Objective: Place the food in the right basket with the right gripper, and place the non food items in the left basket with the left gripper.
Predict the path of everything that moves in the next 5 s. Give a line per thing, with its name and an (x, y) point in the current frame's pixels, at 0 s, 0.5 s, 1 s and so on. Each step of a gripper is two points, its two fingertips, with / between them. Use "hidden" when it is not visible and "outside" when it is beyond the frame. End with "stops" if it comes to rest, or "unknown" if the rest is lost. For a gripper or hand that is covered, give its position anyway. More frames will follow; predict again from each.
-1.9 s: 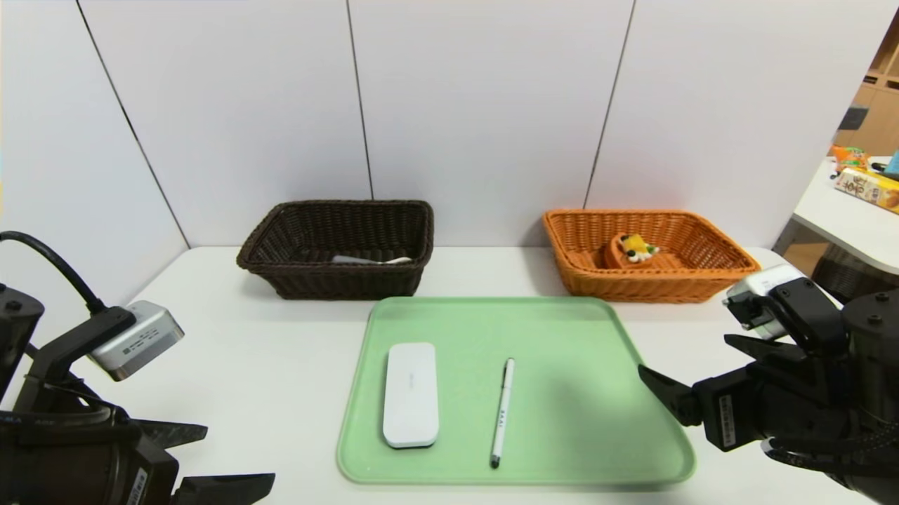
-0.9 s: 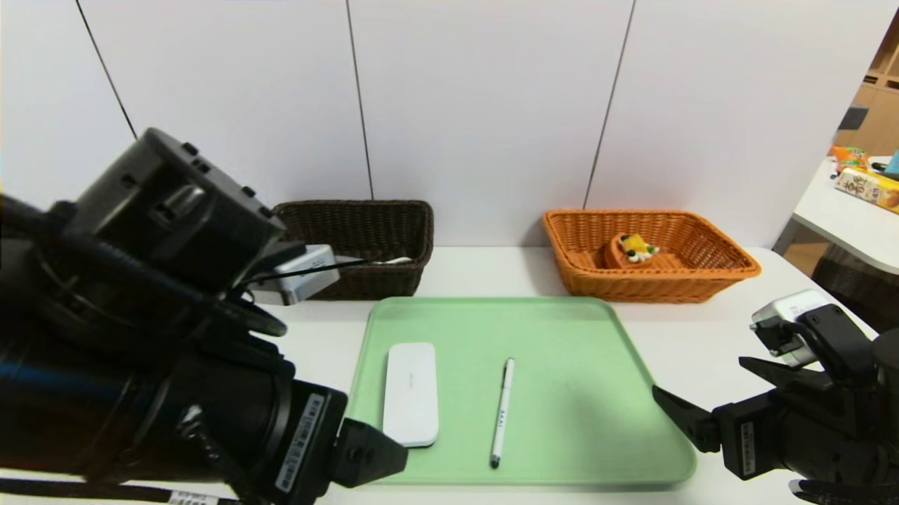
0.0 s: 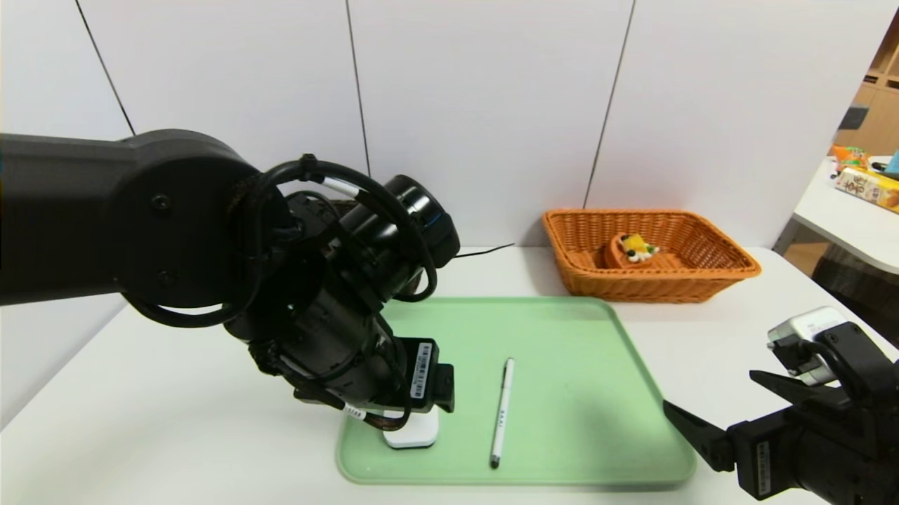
white rectangular case: (410, 394) (410, 394) (410, 394) (410, 394) (410, 394) (410, 394) (406, 395) (401, 393) (394, 357) (372, 296) (331, 206)
robot's left gripper: (357, 395)/(447, 402) (367, 388)/(450, 393) (374, 391)/(454, 396) (376, 390)/(453, 394) (374, 392)/(448, 397) (373, 393)/(446, 398) (376, 384)/(442, 388) (387, 386)/(429, 389) (386, 354)/(431, 362) (361, 253)/(408, 271) (313, 166)/(344, 196)
robot's right gripper: (671, 408)/(752, 378) (671, 410)/(751, 380) (670, 413)/(750, 383) (670, 415)/(750, 384) (671, 419)/(750, 388) (671, 425)/(750, 392) (670, 426)/(748, 394) (668, 428)/(746, 395) (667, 429)/(744, 396) (667, 431)/(744, 397) (665, 441)/(741, 407)

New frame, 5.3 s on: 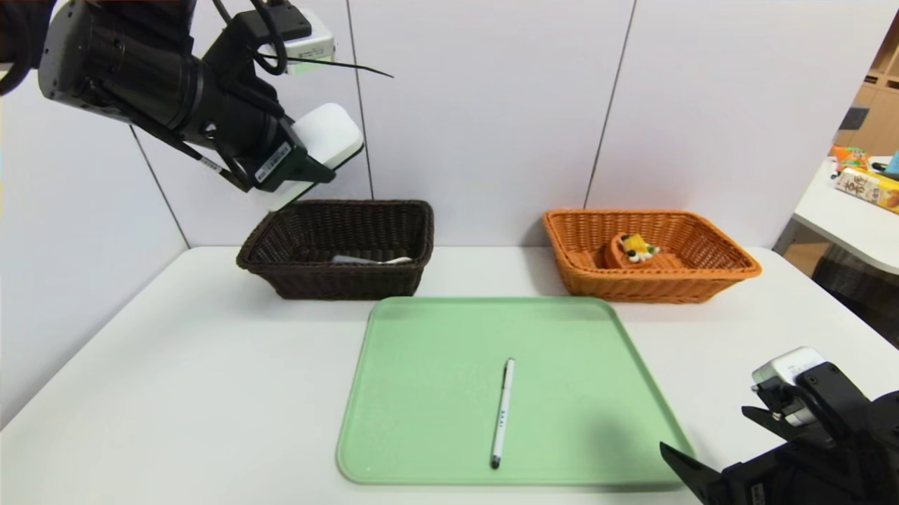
white rectangular case: (309, 159) (305, 159) (318, 179) (328, 209) (333, 227) (334, 259) (334, 261) stops
robot's left gripper: (307, 140)/(332, 173) (301, 132)/(312, 170) (319, 175)/(324, 208) (333, 204)/(336, 235) (332, 221)/(333, 252) (333, 213)/(334, 257) (329, 183)/(334, 234) (306, 145)/(316, 204) (287, 66)/(317, 140) (285, 12)/(344, 85) (263, 135)/(338, 180)
robot's right gripper: (667, 449)/(744, 414) (672, 457)/(749, 421) (676, 467)/(752, 430) (674, 468)/(750, 430) (672, 474)/(747, 434) (673, 480)/(747, 440) (672, 488)/(746, 446) (673, 492)/(746, 449) (676, 492)/(749, 449) (679, 490)/(753, 447) (683, 490)/(757, 446)

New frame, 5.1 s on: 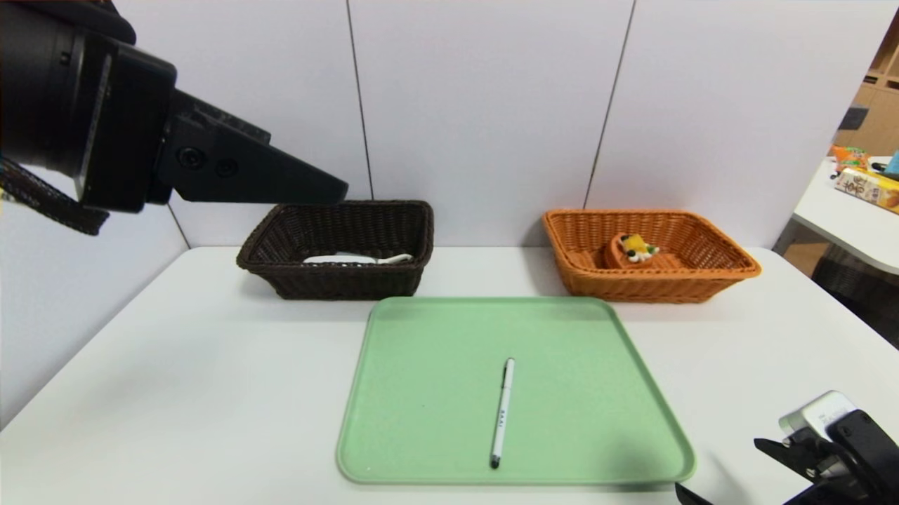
robot's left gripper: (266, 154)/(346, 197) (321, 286)/(431, 319) (382, 372)/(493, 398) (420, 412)/(521, 438) (448, 423)/(542, 444) (466, 403)/(552, 419) (466, 395)/(543, 409) (460, 397)/(534, 410) (463, 407)/(517, 418) (487, 424)/(489, 425) (485, 429)/(487, 430)
robot's right gripper: (683, 490)/(757, 446) (685, 485)/(760, 442) (685, 473)/(762, 432) (691, 470)/(769, 427) (700, 471)/(777, 427) (703, 473)/(781, 428) stops

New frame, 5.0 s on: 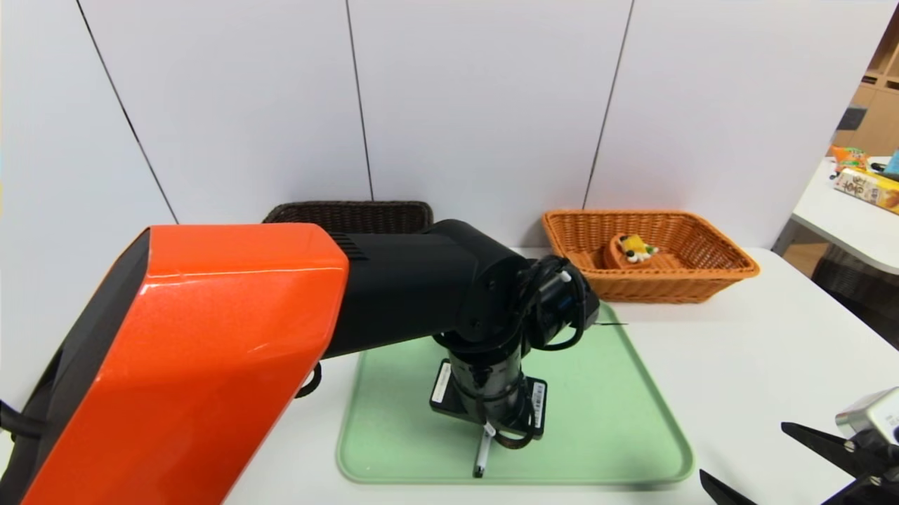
white pen: (492, 419) (478, 377) (434, 304) (365, 240) (332, 212) (327, 201) (330, 214) (330, 230) (335, 245) (340, 257) (340, 257)
robot's left gripper: (485, 429)/(487, 430) (475, 370)/(477, 371) (434, 296)/(435, 298) (348, 232)/(348, 234) (321, 205)/(321, 207) (324, 204)/(324, 205) (330, 215)/(330, 216) (330, 234)/(330, 235) (330, 228)/(330, 249) (330, 202)/(331, 243) (325, 157)/(338, 210)
robot's right gripper: (707, 476)/(784, 431) (707, 477)/(784, 431) (707, 479)/(784, 433) (707, 481)/(783, 434) (708, 486)/(784, 438) (708, 486)/(785, 439) (708, 486)/(784, 438) (708, 490)/(783, 441) stops

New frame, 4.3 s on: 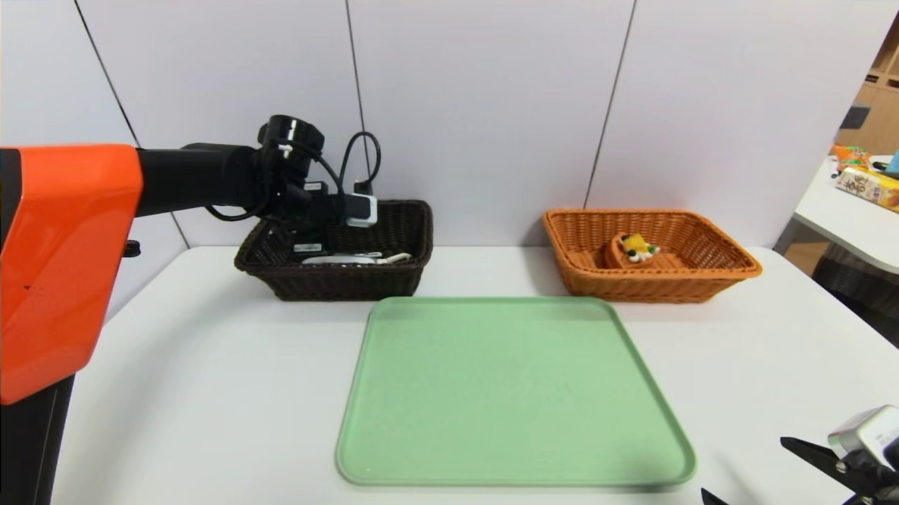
robot's left gripper: (331, 210)/(331, 246) (324, 177)/(329, 226) (316, 109)/(344, 169) (269, 51)/(336, 107) (114, 96)/(218, 150) outside outside outside outside outside outside
robot's right gripper: (708, 496)/(783, 446) (708, 496)/(783, 445) (709, 497)/(784, 445) (717, 495)/(793, 441) (727, 478)/(806, 425) (758, 410)/(853, 367) (858, 376)/outside outside outside outside outside

